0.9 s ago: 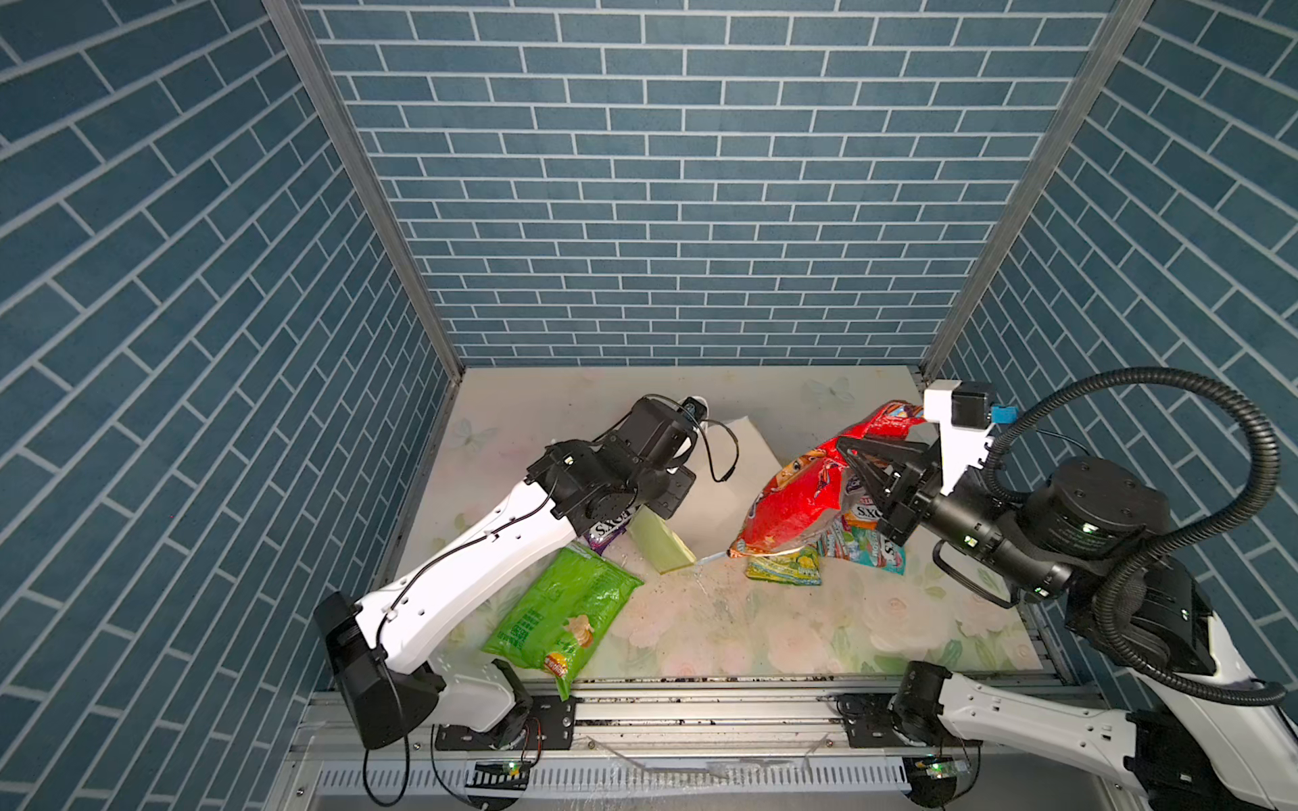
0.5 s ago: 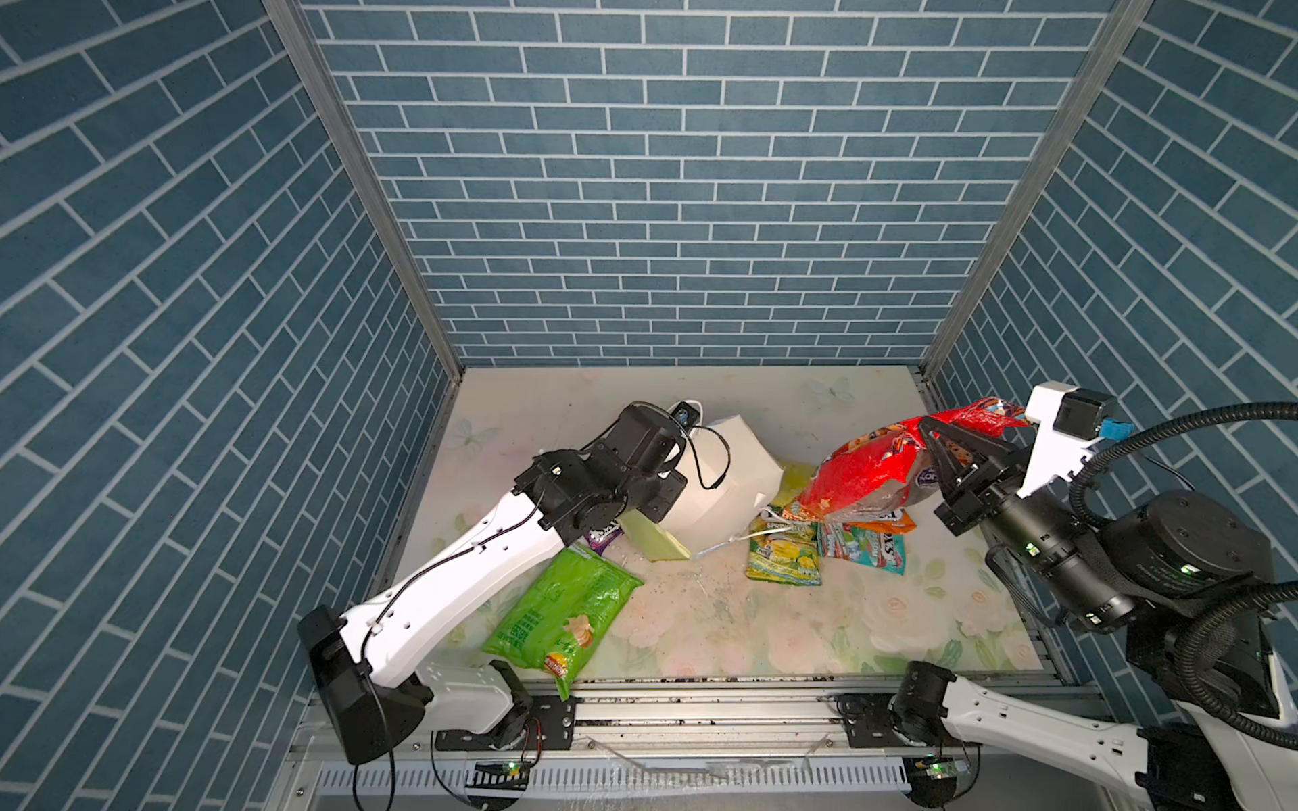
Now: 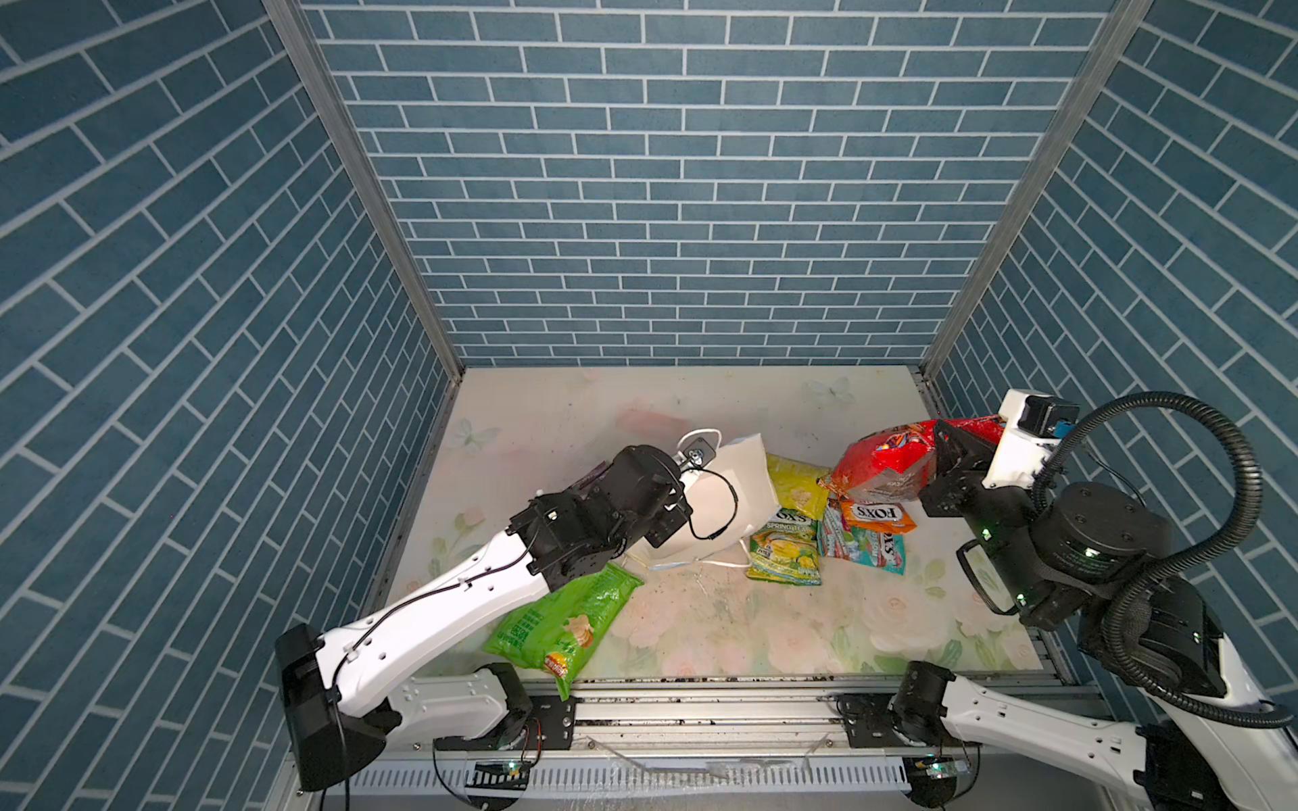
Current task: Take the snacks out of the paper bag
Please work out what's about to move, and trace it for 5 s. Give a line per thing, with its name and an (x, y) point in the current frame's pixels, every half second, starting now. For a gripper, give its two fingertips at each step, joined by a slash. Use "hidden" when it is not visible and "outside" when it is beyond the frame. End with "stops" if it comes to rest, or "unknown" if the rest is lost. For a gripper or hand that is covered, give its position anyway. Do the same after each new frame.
red snack bag: (907, 460) (898, 474) (878, 480) (834, 469) (817, 460) (792, 434) (761, 408) (767, 429) (779, 448) stops
paper bag with white handles: (702, 505) (726, 545) (752, 548) (739, 527) (711, 527) (693, 517) (686, 508) (683, 503) (679, 503) (673, 505) (668, 505)
robot's left gripper: (676, 484)/(676, 485) (704, 523)/(704, 523) (706, 537)/(707, 537) (682, 525)/(683, 527) (664, 495)/(666, 497) (651, 490)/(654, 492) (654, 476)/(657, 477) (650, 459)/(654, 460) (650, 448)/(656, 449) (640, 442)/(648, 444) (608, 433)/(617, 434)
robot's right gripper: (934, 422)/(934, 422) (930, 432)/(930, 432) (910, 444)/(910, 444) (864, 432)/(864, 432) (841, 418)/(841, 418) (805, 391)/(806, 391) (772, 364)/(772, 364) (781, 422)/(781, 422) (797, 446)/(797, 446) (803, 457)/(815, 461) (812, 443)/(828, 448)

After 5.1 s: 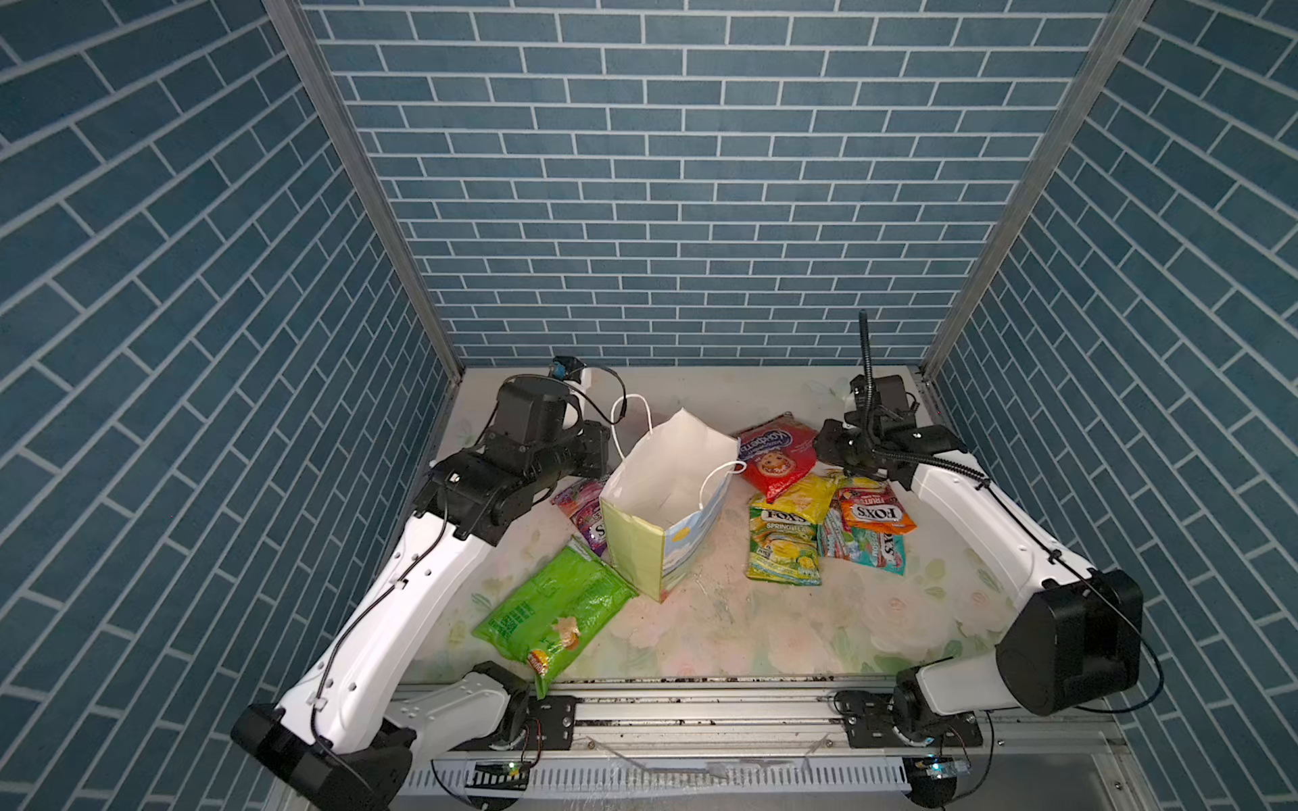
robot's left gripper: (596, 431)/(609, 433) (524, 447)/(572, 452) (484, 482)/(543, 482) (486, 491)/(538, 485) (501, 481)/(551, 479) stops
robot's right gripper: (815, 442)/(830, 446) (861, 467)/(892, 474) (877, 489)/(909, 497) (882, 490)/(915, 498) (892, 485)/(932, 495) (894, 483)/(929, 494) (887, 481)/(921, 491) (871, 473)/(905, 479) (872, 480)/(911, 488) stops

